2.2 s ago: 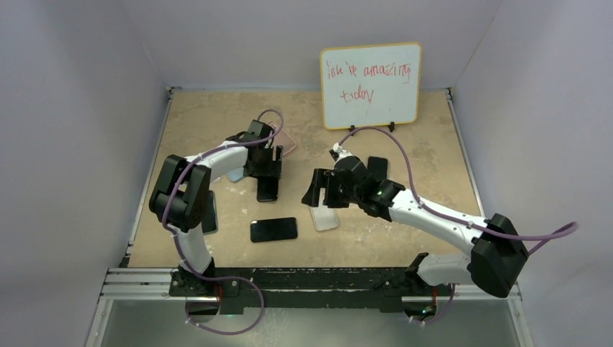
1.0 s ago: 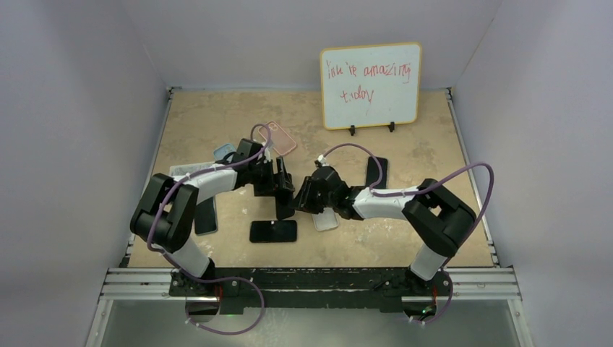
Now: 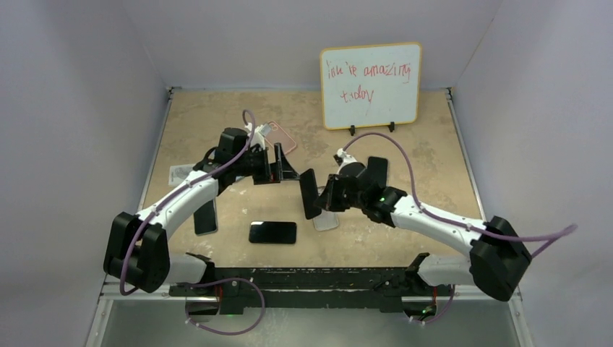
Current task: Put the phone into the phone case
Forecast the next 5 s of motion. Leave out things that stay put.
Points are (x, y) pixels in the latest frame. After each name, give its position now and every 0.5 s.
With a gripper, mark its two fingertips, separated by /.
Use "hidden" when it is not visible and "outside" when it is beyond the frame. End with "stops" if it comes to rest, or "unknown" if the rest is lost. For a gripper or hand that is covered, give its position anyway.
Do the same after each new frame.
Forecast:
black phone: (309, 194) (323, 204) (322, 204) (319, 204) (320, 204) (320, 205) (320, 206) (320, 206) (316, 208) (311, 209) (309, 207)
white phone case: (323, 209) (323, 209) (321, 208) (320, 207) (320, 207) (320, 207) (320, 207) (320, 207) (316, 209) (311, 210) (310, 209)
robot's left gripper: (280, 179)/(299, 176) (296, 197)/(311, 195) (300, 199)/(312, 197) (304, 202)/(313, 201) (305, 203)/(313, 202) (304, 205)/(311, 204) (302, 204)/(309, 203) stops
robot's right gripper: (317, 202)/(317, 202) (336, 213)/(336, 213) (331, 212)/(331, 212) (326, 213)/(326, 213) (326, 213)/(326, 213) (332, 213)/(340, 214) (322, 204)/(340, 206) (313, 197)/(331, 201) (310, 196)/(324, 204) (309, 193)/(318, 204) (309, 195)/(314, 203)

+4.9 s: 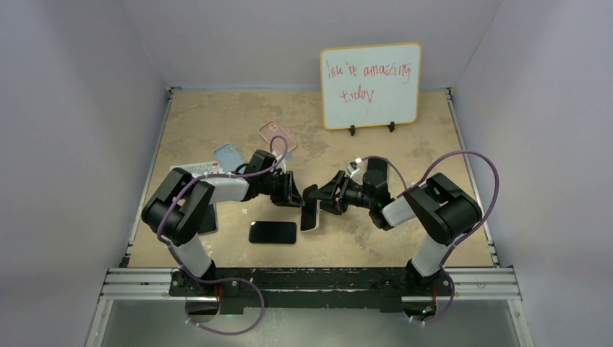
black phone: (309, 207) (308, 207) (311, 209) (314, 204) (315, 193) (311, 187) (312, 184) (311, 179) (309, 178) (310, 180) (310, 188)
white phone case: (310, 209) (309, 209) (312, 210) (314, 205) (315, 193) (311, 187) (312, 184) (311, 179) (309, 178) (310, 180) (310, 188)
robot's left gripper: (301, 205)/(305, 204) (301, 205)/(305, 204) (302, 206)/(306, 206) (298, 199)/(312, 197) (299, 185)/(311, 184) (306, 191)/(311, 189) (311, 188)/(311, 187) (311, 183)/(312, 183) (309, 181)/(310, 181) (308, 184)/(309, 184) (308, 190)/(309, 191)
robot's right gripper: (309, 195)/(314, 203) (312, 201)/(313, 202) (312, 201)/(317, 206) (318, 203)/(319, 203) (319, 188)/(320, 188) (316, 182)/(317, 183) (315, 181)/(316, 182) (315, 194)/(318, 196) (316, 198)/(317, 198) (316, 200)/(317, 200) (318, 190)/(322, 191)

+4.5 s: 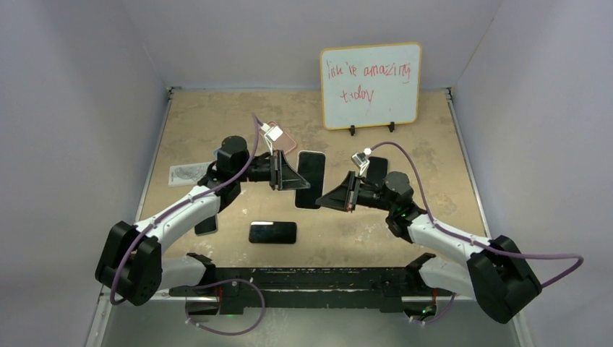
black phone: (310, 180) (310, 189) (309, 194) (308, 195) (309, 195) (308, 196) (309, 194) (309, 192) (310, 180) stops
white phone case: (310, 180) (310, 189) (309, 194) (308, 195) (309, 195) (308, 196) (309, 194) (309, 192) (310, 180) stops
robot's left gripper: (308, 184)/(309, 184) (308, 192)/(309, 193) (308, 198)/(308, 199) (307, 199)/(307, 200) (308, 198)/(308, 199) (308, 200)/(307, 201) (308, 202)/(308, 203) (309, 197)/(310, 198) (310, 183)/(311, 184) (309, 180)/(310, 180) (300, 180)/(309, 184)
robot's right gripper: (317, 200)/(317, 201) (318, 188)/(322, 189) (317, 182)/(321, 181) (319, 182)/(320, 182) (319, 181)/(322, 181) (316, 175)/(320, 174) (322, 178)/(322, 178) (318, 178)/(328, 177) (317, 187)/(322, 186) stops

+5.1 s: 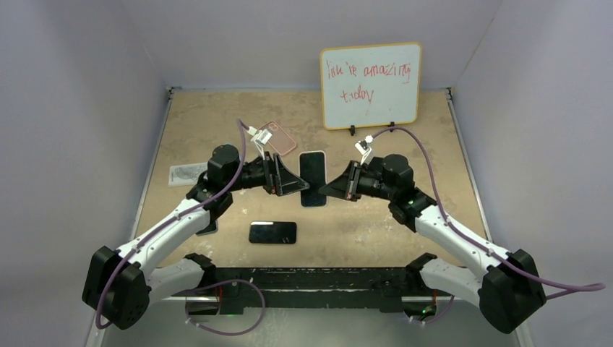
black phone: (313, 179) (331, 165) (339, 171) (343, 176) stops
white phone case: (313, 179) (331, 165) (340, 172) (344, 177) stops
pink phone case: (278, 139) (278, 139) (278, 139) (278, 139) (278, 139) (278, 139) (278, 139) (278, 139) (278, 140) (280, 148) (289, 166)
robot's left gripper: (299, 180)/(308, 184) (289, 191)/(305, 193) (285, 202)/(302, 202) (281, 207)/(299, 206) (271, 191)/(293, 191) (253, 169)/(279, 166) (261, 139)/(282, 136) (264, 145)/(276, 143) (268, 146)/(273, 146) (270, 152)/(271, 152) (283, 175)/(284, 175)
robot's right gripper: (321, 189)/(321, 189) (337, 171)/(338, 171) (345, 180)/(345, 180) (347, 177)/(356, 179) (341, 167)/(361, 173) (343, 174)/(361, 180) (344, 178)/(362, 184) (344, 179)/(361, 184) (344, 178)/(362, 184) (347, 178)/(364, 184) (351, 188)/(370, 195)

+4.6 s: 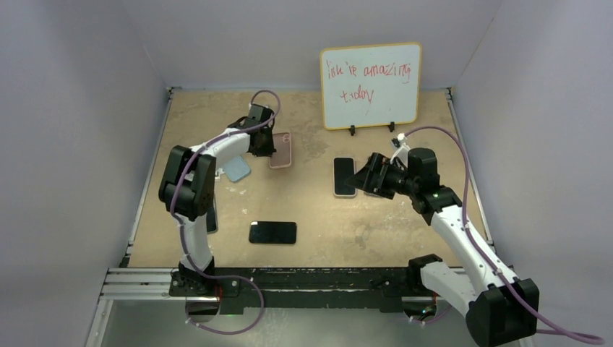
pink phone case: (281, 150) (292, 170) (303, 189) (310, 202) stops
black phone: (273, 232) (273, 232) (273, 232) (273, 232) (273, 232) (273, 232) (273, 231) (273, 223) (273, 212) stops
robot's left gripper: (270, 154)/(271, 154) (288, 185)/(289, 185) (295, 204)/(305, 203) (276, 196)/(300, 191) (253, 203)/(274, 198) (254, 210)/(272, 207) (248, 208)/(264, 205) (250, 210)/(261, 208) (260, 213)/(267, 212) (258, 210)/(264, 208) (255, 207)/(258, 206)
robot's right gripper: (347, 181)/(364, 187) (352, 188)/(371, 195) (352, 188)/(371, 195) (350, 190)/(367, 195) (332, 201)/(346, 204) (297, 245)/(303, 243) (282, 251)/(288, 249) (280, 227)/(286, 225) (280, 204)/(287, 203) (276, 205)/(288, 203) (271, 204)/(290, 205)

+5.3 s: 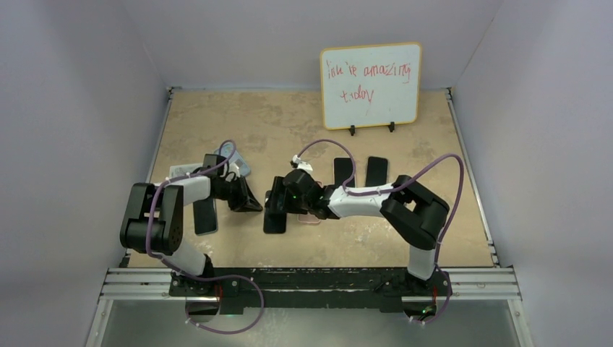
black phone: (276, 212) (275, 211) (273, 212) (270, 213) (271, 211) (280, 208) (290, 203) (316, 192) (314, 197) stops
robot's left gripper: (260, 208)/(262, 207) (263, 208)/(264, 208) (263, 208)/(264, 207) (261, 207)/(262, 206) (262, 210)/(263, 209) (261, 211)/(265, 209) (259, 200)/(275, 191) (275, 195)/(291, 190) (283, 197)/(296, 191) (291, 200)/(302, 196) (299, 204)/(306, 202)
robot's right gripper: (267, 205)/(287, 207) (265, 203)/(284, 207) (271, 206)/(283, 209) (270, 209)/(280, 212) (267, 202)/(275, 206) (276, 209)/(276, 209) (288, 203)/(288, 203) (322, 189)/(322, 189) (319, 193)/(319, 193) (315, 194)/(315, 194) (314, 196)/(314, 196)

